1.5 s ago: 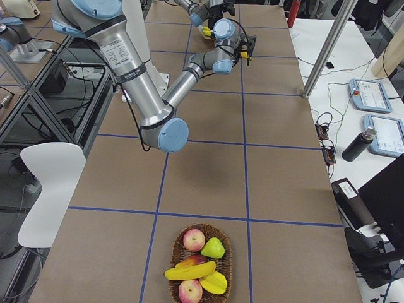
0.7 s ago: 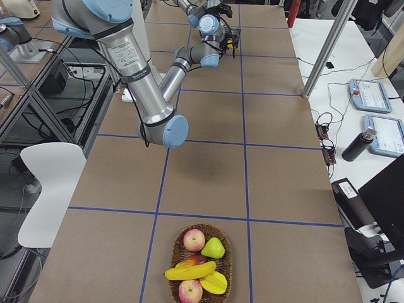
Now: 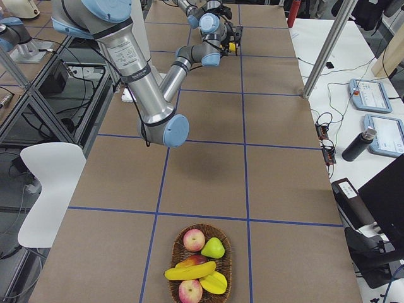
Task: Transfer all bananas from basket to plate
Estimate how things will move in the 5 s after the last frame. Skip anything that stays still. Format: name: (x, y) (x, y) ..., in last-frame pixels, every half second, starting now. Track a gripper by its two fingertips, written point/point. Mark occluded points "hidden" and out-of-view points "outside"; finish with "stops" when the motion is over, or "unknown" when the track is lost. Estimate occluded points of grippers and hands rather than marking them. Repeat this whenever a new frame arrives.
yellow banana: (225, 46) (225, 35) (226, 24) (227, 13) (226, 14) (224, 14) (219, 21) (215, 27) stops
robot's left gripper: (214, 50)/(211, 47) (215, 45)/(212, 44) (221, 31)/(219, 31) (219, 19)/(216, 20) (219, 17)/(216, 20) (218, 19)/(215, 21) (216, 23)/(213, 25) (218, 22)/(211, 27) (223, 23)/(216, 27) stops
robot's right gripper: (233, 35)/(230, 52) (244, 50)/(241, 67) (252, 80)/(249, 96) (252, 111)/(251, 127) (246, 138)/(248, 156) (242, 154)/(245, 173) (242, 156)/(245, 175) (242, 157)/(245, 177) (240, 175)/(244, 195) (222, 216)/(228, 240) (204, 243)/(210, 268)

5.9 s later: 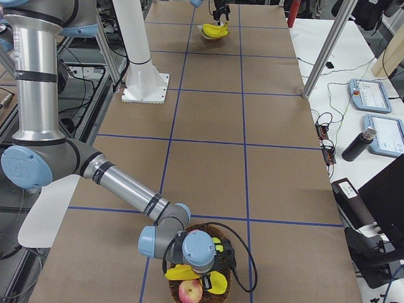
long yellow banana: (191, 271) (191, 271) (191, 271) (192, 271) (201, 265) (214, 258) (227, 251) (243, 200) (246, 155) (248, 110) (248, 71)
robot's left gripper: (226, 23)/(219, 28) (227, 23)/(219, 28) (227, 23)/(219, 28) (227, 23)/(219, 28) (227, 23)/(219, 28) (227, 24)/(219, 28) (228, 24)/(220, 28) (233, 25)/(227, 29) (237, 28)/(231, 31) (237, 39)/(231, 39) (229, 49)/(223, 47)
robot's right gripper: (202, 261)/(206, 280) (202, 261)/(206, 281) (202, 259)/(206, 279) (203, 263)/(205, 275) (208, 259)/(211, 270) (217, 260)/(219, 273) (241, 242)/(244, 256) (257, 196)/(258, 208) (260, 139)/(260, 149) (261, 96)/(260, 104) (250, 67)/(248, 74)

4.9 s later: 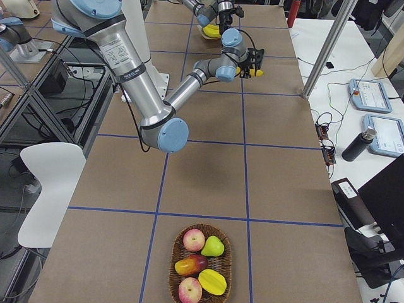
long yellow banana: (249, 72) (244, 65) (238, 58) (235, 53) (233, 51) hidden hidden (232, 20) (229, 17) (224, 14) (223, 15)
robot's left gripper: (231, 47)/(225, 45) (224, 52)/(217, 49) (224, 52)/(217, 49) (224, 52)/(217, 49) (220, 55)/(216, 53) (219, 55)/(216, 54) (220, 48)/(217, 47) (223, 30)/(220, 30) (219, 18)/(217, 20) (215, 16)/(212, 18) (214, 17)/(211, 20)
robot's right gripper: (252, 70)/(250, 77) (244, 58)/(242, 65) (240, 54)/(238, 61) (237, 49)/(235, 56) (236, 47)/(234, 54) (237, 42)/(234, 56) (244, 54)/(241, 70) (250, 85)/(247, 100) (250, 113)/(249, 129) (246, 137)/(249, 154) (245, 149)/(248, 167)

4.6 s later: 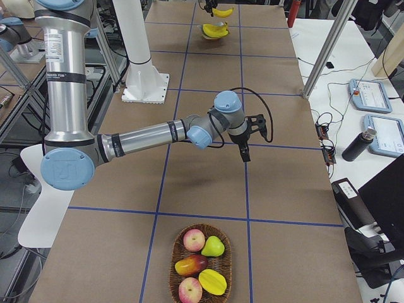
long yellow banana: (222, 13) (223, 15) (221, 23) stops
robot's left gripper: (214, 16)/(212, 19) (214, 18)/(212, 21) (216, 20)/(212, 23) (220, 19)/(212, 24) (226, 13)/(219, 19) outside/(225, 5) outside outside stops
robot's right gripper: (245, 142)/(249, 159) (244, 150)/(248, 168) (244, 151)/(248, 169) (244, 151)/(248, 169) (244, 155)/(247, 174) (237, 169)/(239, 190) (223, 178)/(224, 199) (215, 179)/(215, 200) (211, 183)/(210, 204) (208, 186)/(207, 208) (207, 187)/(206, 209)

